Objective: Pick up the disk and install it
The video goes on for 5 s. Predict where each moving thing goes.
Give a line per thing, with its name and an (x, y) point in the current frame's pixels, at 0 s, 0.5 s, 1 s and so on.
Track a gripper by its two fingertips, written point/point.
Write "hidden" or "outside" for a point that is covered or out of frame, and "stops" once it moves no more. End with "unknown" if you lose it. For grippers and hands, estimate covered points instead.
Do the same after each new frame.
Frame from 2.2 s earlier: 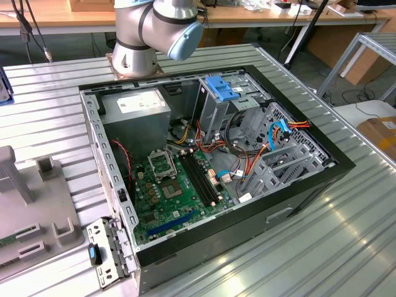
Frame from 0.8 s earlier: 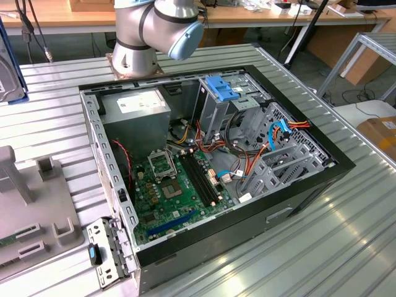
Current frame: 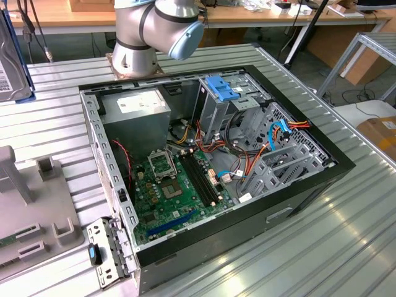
hard disk in blue caddy: (11, 62) (13, 58) (15, 54) (18, 52) (21, 51) (25, 49) (29, 48) (32, 47) (37, 47) (43, 47) (48, 46)
gripper: outside outside outside outside outside outside outside outside outside/(2, 25) (8, 13)/(11, 25) (17, 13)/(21, 24)

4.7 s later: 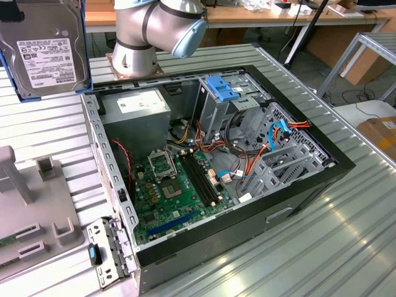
hard disk in blue caddy: (45, 46) (49, 46) (52, 46) (58, 45) (66, 45) (75, 45) (85, 44) (94, 44) (103, 43) (111, 43) (120, 42)
gripper: (11, 13)/(15, 25) (18, 13)/(23, 24) (19, 13)/(23, 24) (27, 12)/(31, 24) (38, 12)/(43, 23) (47, 12)/(52, 22) (60, 11)/(65, 22) (71, 11)/(77, 21) (83, 10)/(89, 21) (89, 10)/(95, 20) (93, 10)/(100, 20)

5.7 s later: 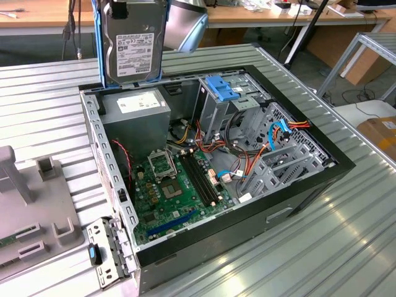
hard disk in blue caddy: (131, 41) (140, 42) (144, 43) (145, 44) (149, 45) (150, 46) (152, 47) (153, 48) (154, 48) stops
gripper: (112, 10)/(119, 19) (121, 10)/(128, 20) (127, 11)/(134, 20) (127, 11)/(135, 21) (131, 14)/(139, 24) (134, 16)/(142, 26) (135, 16)/(142, 26) (135, 16)/(142, 26) (136, 17)/(144, 27) (139, 18)/(146, 28) (140, 18)/(147, 28)

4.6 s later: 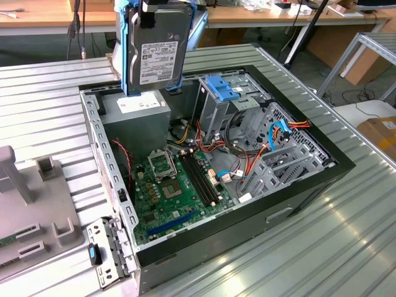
hard disk in blue caddy: (155, 49) (157, 50) (158, 51) (160, 52) (162, 53) (165, 55) (167, 57) (170, 60) (172, 62) (174, 64) (176, 67)
gripper: (139, 18)/(147, 28) (140, 18)/(147, 28) (141, 20)/(149, 30) (143, 21)/(151, 31) (144, 22)/(152, 32) (145, 22)/(154, 33) (149, 25)/(158, 36) (155, 30)/(164, 41) (158, 34)/(167, 45) (161, 37)/(170, 49) (161, 38)/(170, 49)

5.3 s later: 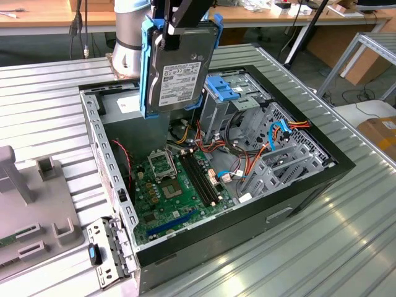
hard disk in blue caddy: (177, 68) (179, 71) (181, 73) (183, 76) (185, 78) (186, 80) (187, 81) (189, 84) (192, 87) (196, 92) (201, 98)
gripper: (162, 38)/(171, 50) (165, 42)/(174, 54) (168, 47)/(178, 59) (168, 47)/(178, 59) (170, 48)/(179, 61) (171, 50)/(181, 63) (172, 52)/(182, 64) (173, 53)/(183, 65) (176, 57)/(186, 70) (181, 62)/(191, 75) (186, 67)/(196, 80)

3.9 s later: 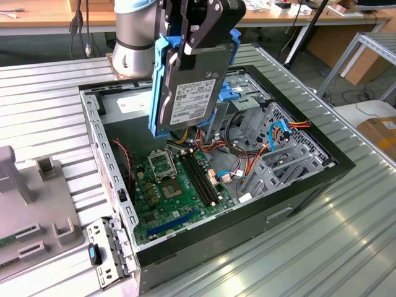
hard disk in blue caddy: (191, 86) (195, 91) (200, 96) (204, 100) (205, 100) (207, 100) (209, 101) (213, 100) (215, 99) (217, 98) (220, 98)
gripper: (176, 56)/(185, 69) (179, 60)/(190, 74) (185, 66)/(196, 80) (189, 69)/(199, 83) (189, 70)/(200, 84) (190, 71)/(201, 85) (193, 70)/(205, 84) (201, 69)/(212, 83) (201, 69)/(212, 82) (204, 68)/(216, 82) (208, 67)/(219, 81)

